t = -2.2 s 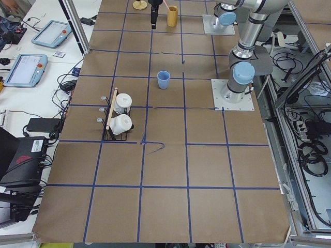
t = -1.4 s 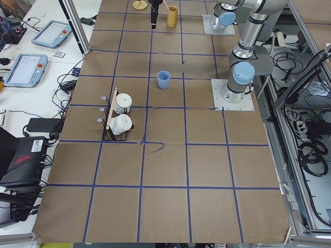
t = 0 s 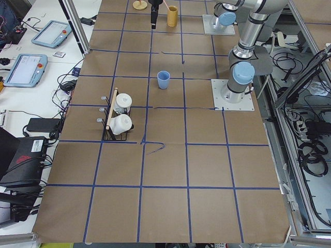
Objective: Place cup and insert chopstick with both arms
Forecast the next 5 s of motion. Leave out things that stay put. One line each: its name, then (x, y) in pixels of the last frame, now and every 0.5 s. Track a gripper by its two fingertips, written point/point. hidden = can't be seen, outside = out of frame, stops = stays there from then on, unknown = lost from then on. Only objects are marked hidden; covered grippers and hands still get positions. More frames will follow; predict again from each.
light blue cup: (163, 80) (163, 80) (163, 80) (163, 80) (162, 79) (158, 77) (152, 64) (144, 49) (142, 46) stops
right gripper: (154, 29)/(154, 27) (154, 35)/(154, 33) (156, 46)/(156, 44) (162, 66)/(162, 63) (163, 76)/(163, 73) (159, 73)/(159, 71) (152, 60)/(152, 58) (144, 45)/(144, 43) (140, 39)/(140, 37) (136, 35)/(137, 32) (138, 32)/(138, 29)

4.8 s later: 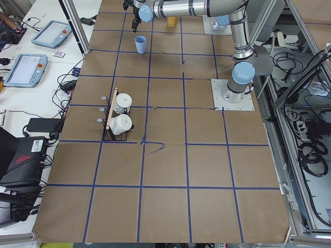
pink chopstick: hidden hidden (169, 9) (164, 9) (155, 9) (147, 9) (142, 13) (141, 20) (140, 28) (139, 32) (138, 34)
right gripper: (134, 32)/(134, 29) (143, 31)/(143, 28) (152, 30)/(152, 27) (156, 29)/(156, 27) (155, 30)/(155, 28) stops

